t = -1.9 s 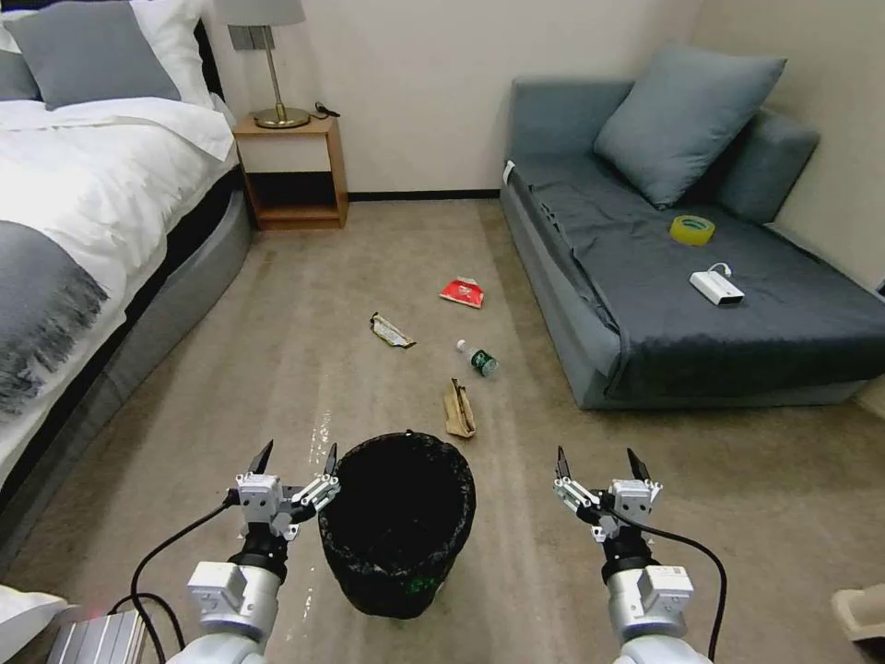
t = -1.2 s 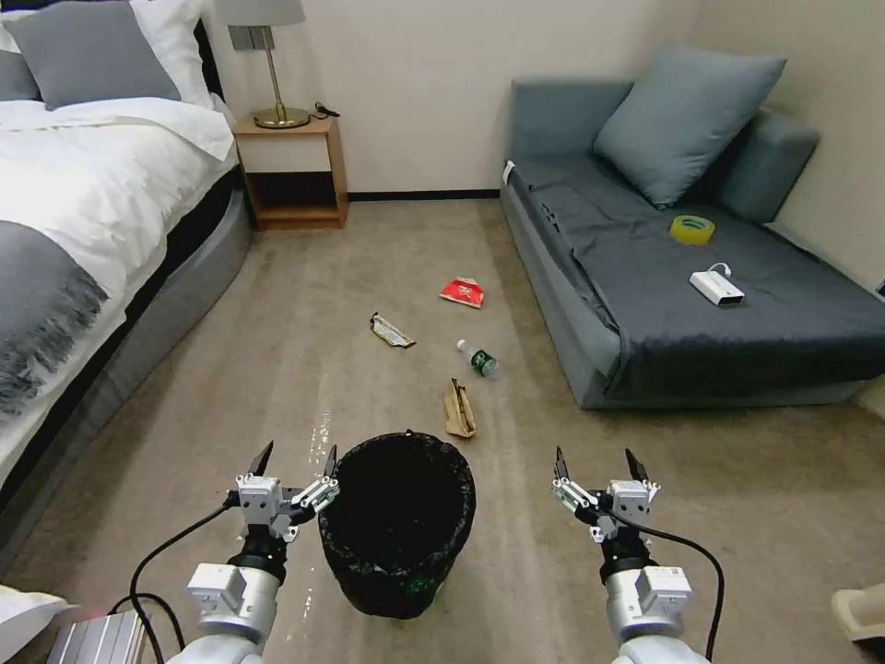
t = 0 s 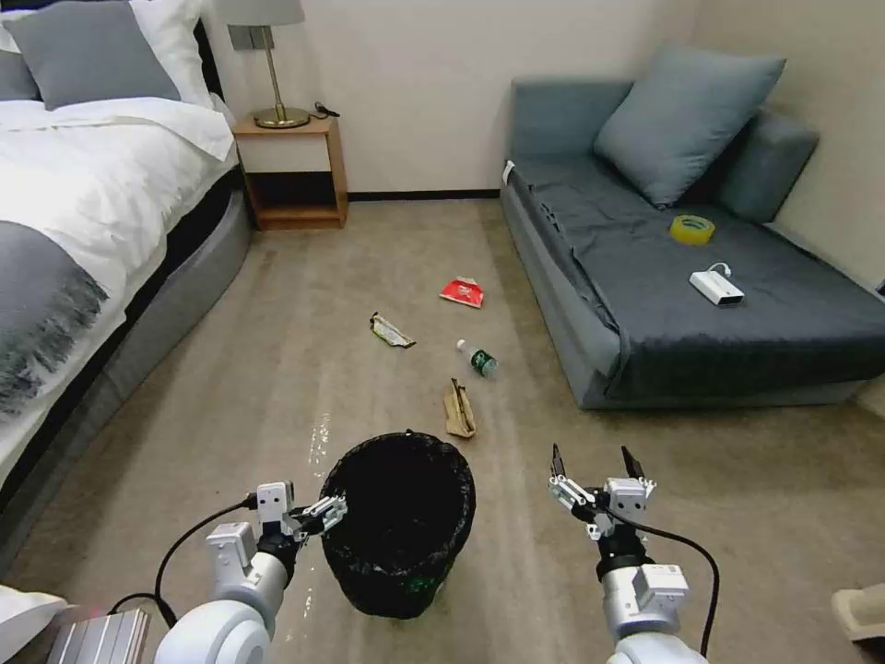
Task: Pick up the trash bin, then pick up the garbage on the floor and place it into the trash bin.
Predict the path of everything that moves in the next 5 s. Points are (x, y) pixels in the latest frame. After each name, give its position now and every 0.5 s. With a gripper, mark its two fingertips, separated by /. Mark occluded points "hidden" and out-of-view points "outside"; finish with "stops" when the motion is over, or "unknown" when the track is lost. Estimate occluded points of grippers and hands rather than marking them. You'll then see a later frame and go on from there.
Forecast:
black lined trash bin: (397, 523) (397, 523) (397, 523) (399, 526) (394, 518) (376, 495) (354, 479) (332, 462) (319, 457) (305, 451) (293, 446)
brown paper bag: (459, 409) (459, 409) (459, 409) (459, 409) (459, 409) (459, 409) (459, 409) (459, 409) (460, 419) (460, 429) (461, 444)
clear plastic bottle with green label: (478, 358) (478, 358) (478, 358) (478, 358) (478, 358) (478, 358) (478, 358) (478, 358) (479, 366) (480, 373) (482, 384)
yellow and white snack wrapper: (391, 331) (391, 331) (391, 331) (391, 331) (391, 331) (391, 331) (391, 331) (391, 331) (390, 337) (389, 343) (388, 353)
robot's left gripper: (288, 503)/(344, 493) (299, 505)/(353, 495) (321, 507)/(351, 501) (338, 504)/(341, 504) (329, 491)/(332, 490) (294, 468)/(297, 467) (258, 449)/(260, 448) (260, 450)/(263, 449) (247, 448)/(250, 447) (228, 443)/(230, 442) (221, 440)/(223, 439)
robot's right gripper: (620, 454)/(554, 452) (620, 449)/(555, 447) (623, 450)/(558, 447) (627, 451)/(561, 446) (627, 449)/(561, 445) (615, 447)/(549, 447) (603, 445)/(538, 451) stops

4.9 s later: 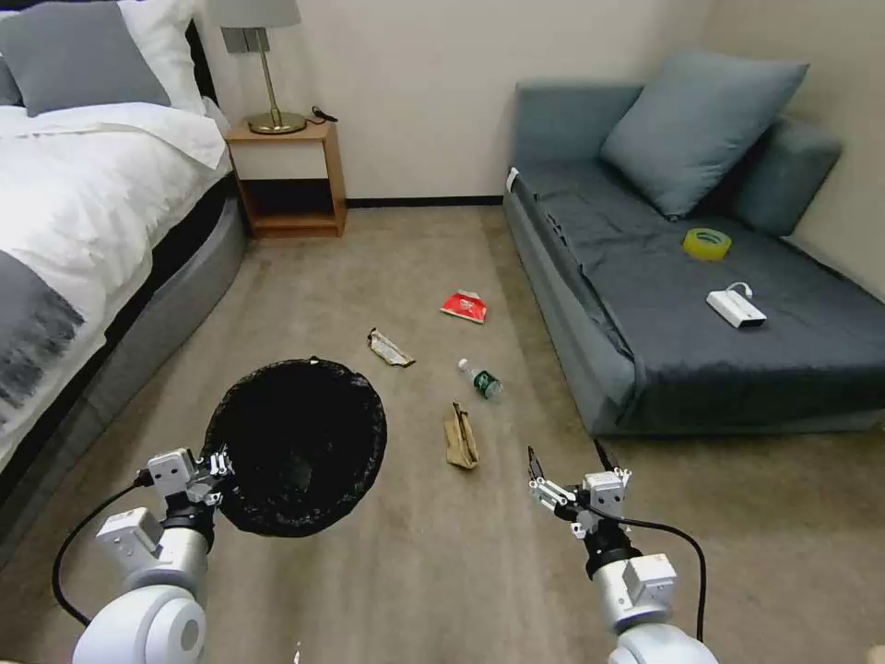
black lined trash bin: (295, 447) (285, 443) (289, 443) (293, 441) (297, 440) (292, 443) (287, 447) (283, 450) (283, 453) (298, 461) (318, 473)
brown paper bag: (460, 437) (463, 472) (466, 519) (467, 539) (467, 560) (467, 560) (467, 560) (468, 561) (472, 564) (483, 533) (493, 475)
clear plastic bottle with green label: (481, 379) (485, 405) (488, 439) (490, 454) (492, 470) stops
yellow and white snack wrapper: (389, 349) (387, 369) (384, 397) (382, 409) (380, 422) stops
robot's left gripper: (221, 440)/(224, 439) (211, 437)/(214, 436) (214, 436)/(217, 435) (219, 436)/(221, 435) (222, 429)/(225, 428) (220, 430)/(223, 430) (210, 439)/(213, 438) (215, 437)/(218, 437) (214, 440)/(217, 440) (226, 444)/(228, 443) (251, 461)/(254, 460)
robot's right gripper: (596, 446)/(532, 453) (594, 446)/(530, 453) (592, 446)/(528, 455) (578, 451)/(516, 463) (537, 503)/(484, 515) (522, 540)/(474, 553) (497, 550)/(451, 561) (497, 560)/(462, 568) (485, 571)/(473, 574) (486, 561)/(486, 561) (510, 471)/(510, 471)

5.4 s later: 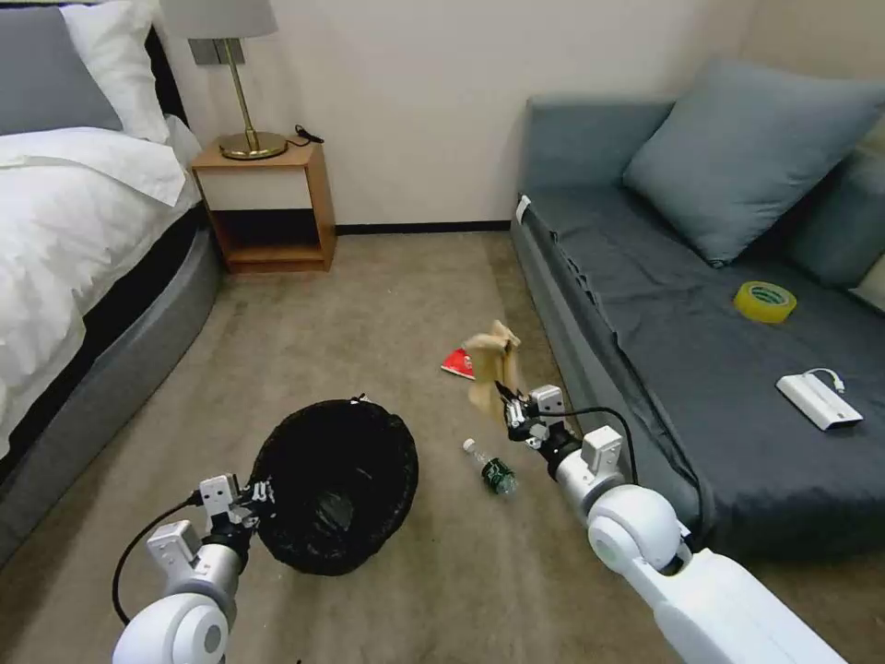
black lined trash bin: (333, 487) (346, 488) (359, 490) (372, 491) (347, 479) (321, 470) (296, 465) (277, 462) stops
brown paper bag: (495, 372) (457, 403) (419, 434) (380, 465) (364, 469) (341, 470) (314, 466) (299, 463) stops
robot's left gripper: (268, 471)/(270, 470) (302, 480)/(304, 479) (312, 477)/(315, 477) (308, 468)/(310, 468) (291, 459)/(293, 458) (253, 452)/(256, 451) (242, 451)/(245, 451) (208, 449)/(211, 448) (198, 447)/(201, 446) stops
robot's right gripper: (501, 386)/(501, 386) (407, 406)/(406, 406) (380, 468)/(379, 468) (398, 468)/(393, 475) (426, 423)/(399, 461) (493, 400)/(447, 436) (499, 417)/(455, 447) (495, 423)/(457, 447) (492, 442)/(459, 463) (509, 454)/(477, 474) (507, 469)/(478, 490)

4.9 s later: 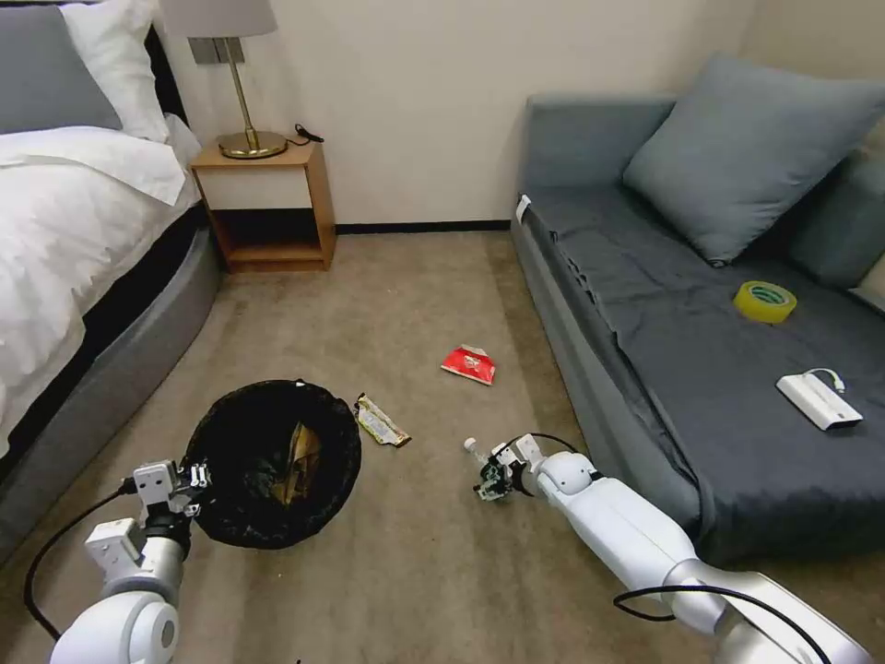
black lined trash bin: (272, 463) (274, 465) (284, 468) (310, 476) (330, 487) (343, 493) (350, 498) (356, 493) (337, 477) (317, 467) (310, 462)
brown paper bag: (296, 465) (297, 466) (308, 469) (335, 477) (358, 486) (377, 493) (387, 497) (387, 490) (361, 473) (341, 463) (335, 458)
clear plastic bottle with green label: (492, 470) (487, 471) (495, 423) (460, 358) (370, 391) (344, 460) (352, 487) (356, 511) (331, 507) (313, 502) (310, 498)
robot's left gripper: (201, 450)/(204, 449) (202, 451)/(205, 450) (210, 454)/(212, 453) (241, 460)/(244, 460) (265, 471)/(267, 470) (281, 473)/(284, 472) (288, 477)/(290, 476) (292, 471)/(294, 470) (266, 456)/(268, 456) (246, 456)/(249, 455) (238, 455)/(240, 454)
robot's right gripper: (508, 467)/(478, 489) (500, 476)/(486, 487) (504, 441)/(498, 445) (482, 363)/(476, 367) (376, 404)/(369, 412) (358, 482)/(353, 492) (371, 498)/(358, 518) (416, 469)/(383, 519) (515, 394)/(458, 429) (575, 402)/(510, 421) (564, 423)/(499, 439)

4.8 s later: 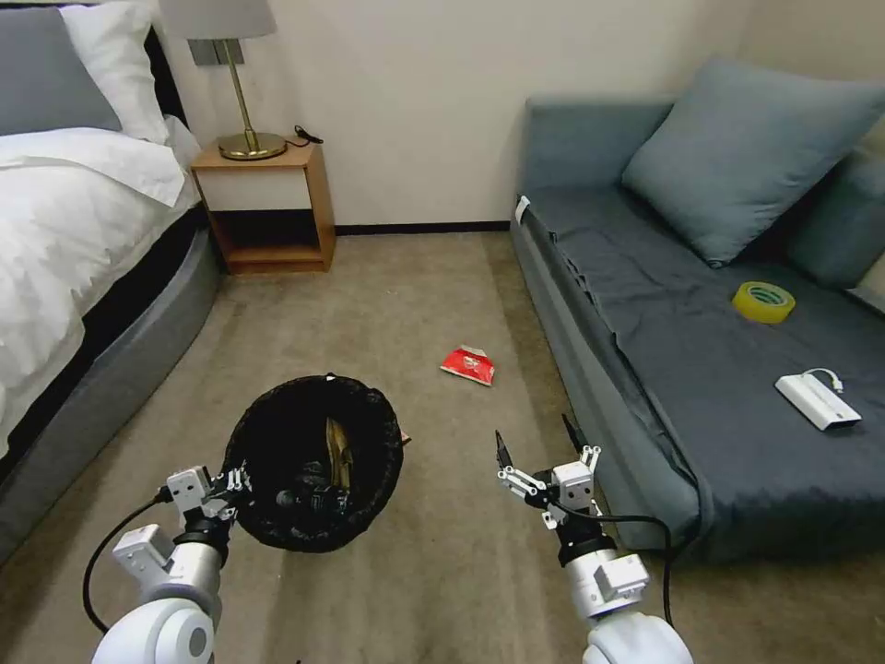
black lined trash bin: (312, 463) (306, 459) (304, 458) (300, 456) (293, 453) (286, 451) (281, 450) (278, 447) (279, 441) (285, 438) (296, 445)
brown paper bag: (337, 459) (332, 455) (331, 453) (326, 450) (321, 448) (314, 447) (309, 446) (305, 443) (305, 435) (311, 431) (319, 437)
clear plastic bottle with green label: (312, 499) (306, 497) (303, 494) (300, 492) (294, 490) (287, 490) (281, 489) (277, 486) (275, 477) (279, 471) (289, 477)
yellow and white snack wrapper: (380, 422) (380, 422) (380, 422) (379, 424) (377, 438) (373, 469) (368, 509) (365, 544) (364, 556) stops
robot's left gripper: (243, 455)/(245, 454) (234, 453)/(236, 452) (232, 451)/(235, 450) (229, 449)/(231, 448) (222, 445)/(224, 445) (214, 445)/(217, 444) (209, 445)/(212, 444) (204, 443)/(207, 442) (203, 435)/(205, 434) (214, 424)/(217, 424) (222, 431)/(225, 431)
robot's right gripper: (566, 421)/(500, 437) (559, 428)/(494, 445) (555, 428)/(490, 445) (553, 428)/(489, 446) (550, 431)/(487, 450) (545, 433)/(482, 453) (540, 433)/(477, 453) (529, 430)/(468, 452) (498, 444)/(442, 474) (441, 481)/(397, 516) (413, 529)/(377, 570)

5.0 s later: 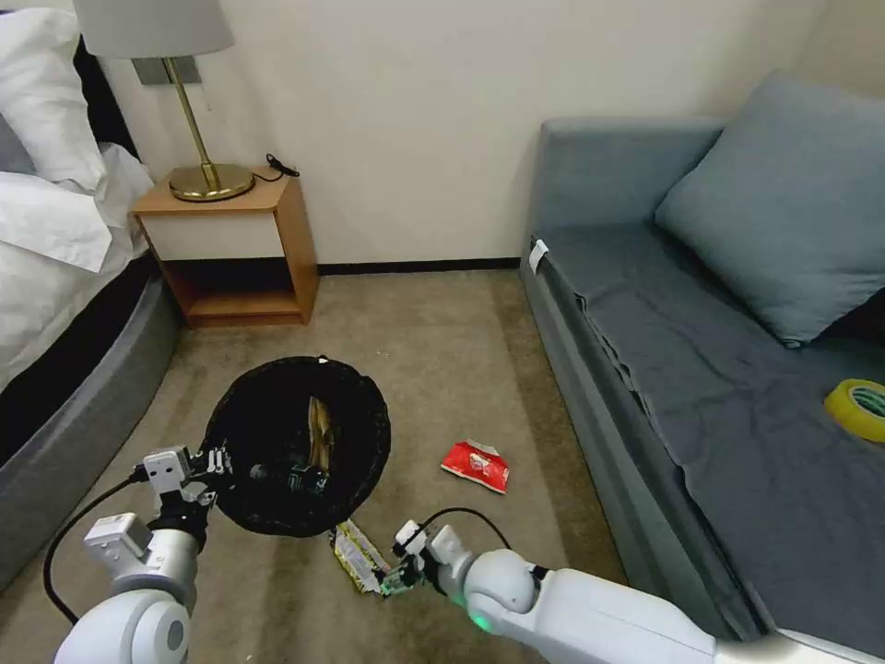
black lined trash bin: (296, 445) (299, 441) (299, 441) (299, 443) (298, 443) (297, 443) (296, 444) (296, 445) (287, 444) (278, 443) (285, 452)
brown paper bag: (319, 437) (322, 433) (322, 433) (322, 434) (322, 434) (322, 435) (321, 436) (321, 437) (311, 436) (301, 436) (306, 447)
yellow and white snack wrapper: (364, 556) (364, 556) (364, 556) (368, 552) (367, 553) (363, 552) (359, 551) (355, 549) (393, 506) (431, 463) (469, 375)
robot's right gripper: (413, 529)/(377, 570) (396, 548)/(362, 592) (399, 551)/(367, 594) (408, 548)/(376, 588) (407, 555)/(376, 595) (402, 562)/(375, 597) (389, 573)/(374, 593) (380, 580)/(378, 583) (387, 549)/(387, 549) (446, 490)/(446, 490) (478, 412)/(478, 412)

